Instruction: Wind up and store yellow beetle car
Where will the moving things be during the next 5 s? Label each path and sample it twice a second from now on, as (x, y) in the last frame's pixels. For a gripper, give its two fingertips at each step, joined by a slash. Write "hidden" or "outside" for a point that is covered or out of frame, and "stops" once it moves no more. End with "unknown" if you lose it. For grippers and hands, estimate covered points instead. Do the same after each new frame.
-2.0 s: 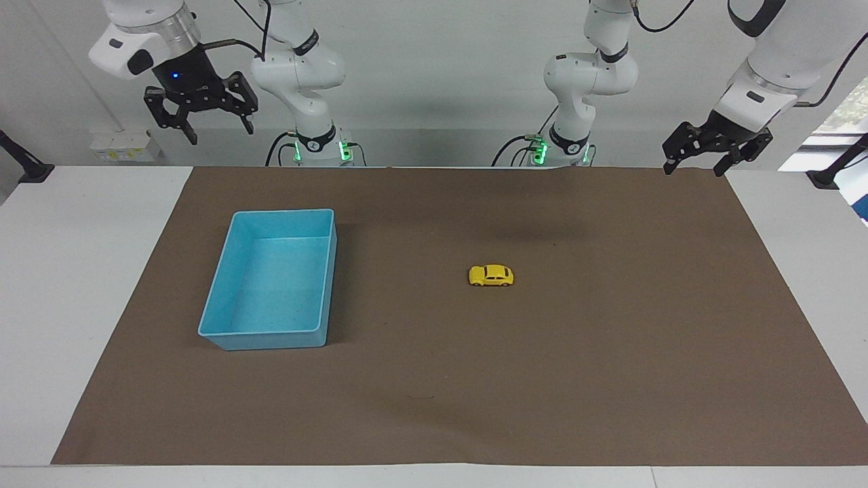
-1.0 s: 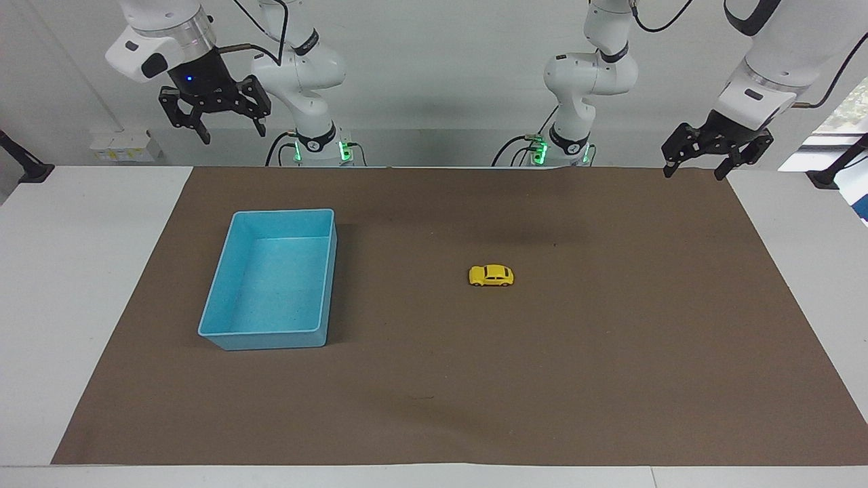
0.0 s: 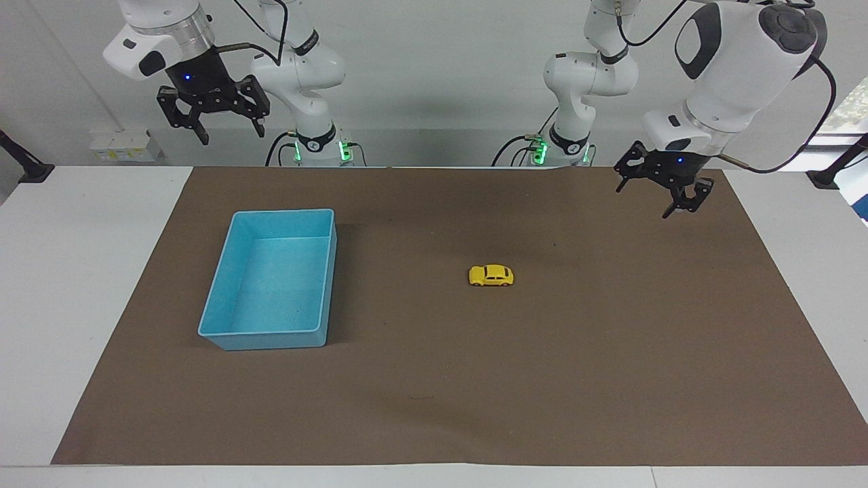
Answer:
yellow beetle toy car: (491, 275) (491, 275) (491, 275) (491, 275) (491, 275) (491, 275) (487, 275) (478, 272) (479, 270) (493, 272) (513, 275)
robot's left gripper: (621, 191)/(664, 214) (604, 213)/(633, 246) (559, 239)/(578, 271) (520, 254)/(533, 285) (492, 257)/(504, 286) (488, 262)/(497, 284) (489, 267)/(493, 281) (475, 262)/(480, 276) (476, 263)/(480, 277) (491, 266)/(495, 279) (517, 268)/(521, 283)

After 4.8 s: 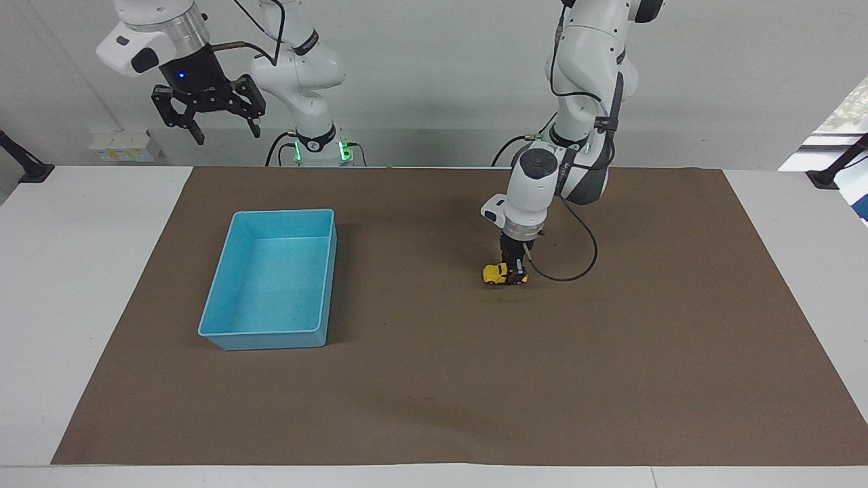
yellow beetle toy car: (505, 274) (524, 276) (542, 278) (496, 277) (407, 275) (360, 274) stops
robot's left gripper: (506, 267)/(510, 281) (525, 269)/(529, 284) (543, 271)/(547, 285) (536, 260)/(542, 286) (543, 247)/(561, 277) (577, 257)/(618, 273) (626, 241)/(673, 248) (665, 206)/(715, 210) (661, 195)/(710, 199) stops
robot's right gripper: (203, 140)/(256, 134) (203, 140)/(255, 134) (202, 140)/(254, 134) (201, 140)/(253, 134) (201, 141)/(253, 134) (218, 146)/(266, 129) (262, 174)/(296, 146) (296, 193)/(318, 161) (319, 227)/(334, 194) (334, 251)/(347, 218) (334, 253)/(347, 220)

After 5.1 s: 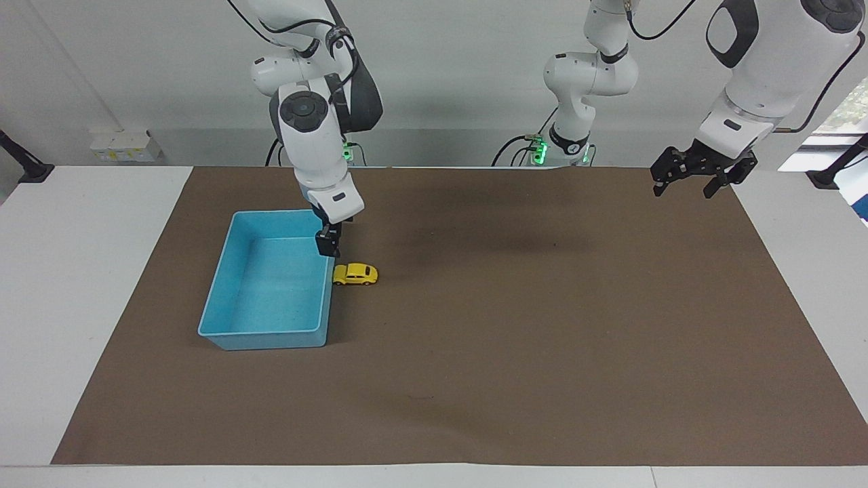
yellow beetle toy car: (355, 274) (355, 274) (355, 274) (355, 274) (356, 274) (360, 274) (366, 275) (367, 267) (346, 251) (310, 253) (294, 261)
robot's right gripper: (335, 256)/(347, 223) (342, 268)/(352, 236) (351, 278)/(359, 247) (354, 286)/(359, 256) (355, 280)/(358, 265) (360, 280)/(362, 266) (367, 280)/(369, 266) (368, 274)/(371, 259) (345, 254)/(349, 238) (307, 258)/(310, 242) (284, 268)/(288, 253)

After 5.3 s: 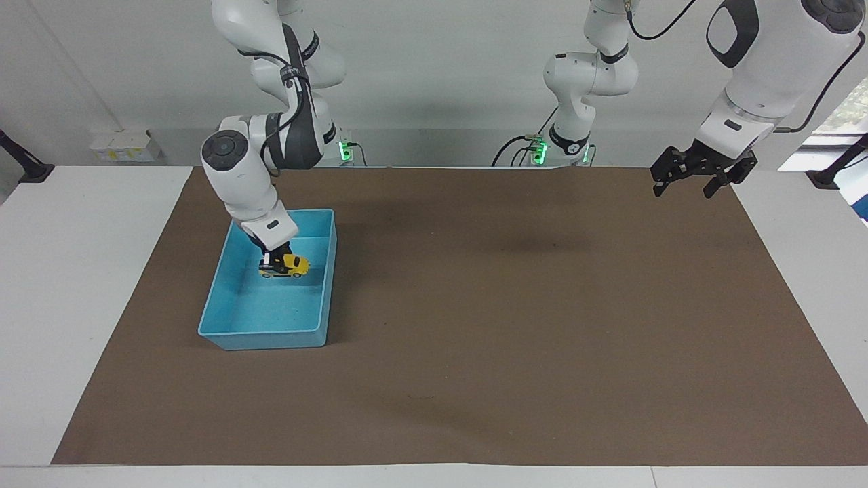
robot's right gripper: (283, 272)/(287, 256) (287, 277)/(290, 263) (289, 278)/(292, 264) (285, 286)/(292, 255) (274, 281)/(289, 247) (254, 263)/(284, 231) (222, 227)/(268, 206) (219, 202)/(270, 192) (221, 191)/(270, 187) (217, 181)/(268, 177) (220, 177)/(271, 174)

